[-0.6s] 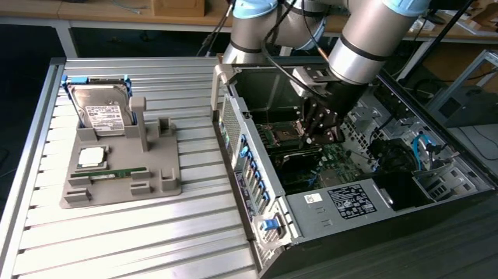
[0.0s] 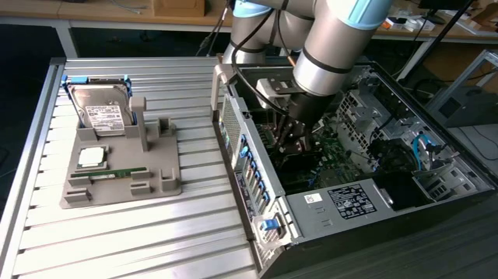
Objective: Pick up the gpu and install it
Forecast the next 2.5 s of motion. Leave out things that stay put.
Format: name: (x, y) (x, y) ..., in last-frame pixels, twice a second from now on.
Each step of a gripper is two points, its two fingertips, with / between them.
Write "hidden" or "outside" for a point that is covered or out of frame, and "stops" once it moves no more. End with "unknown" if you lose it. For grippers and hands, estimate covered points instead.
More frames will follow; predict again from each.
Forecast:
gripper: (281, 155)/(281, 155) (280, 156)/(280, 156) (280, 156)/(280, 157) (282, 152)/(282, 152) (290, 151)/(290, 151) (303, 149)/(303, 149)

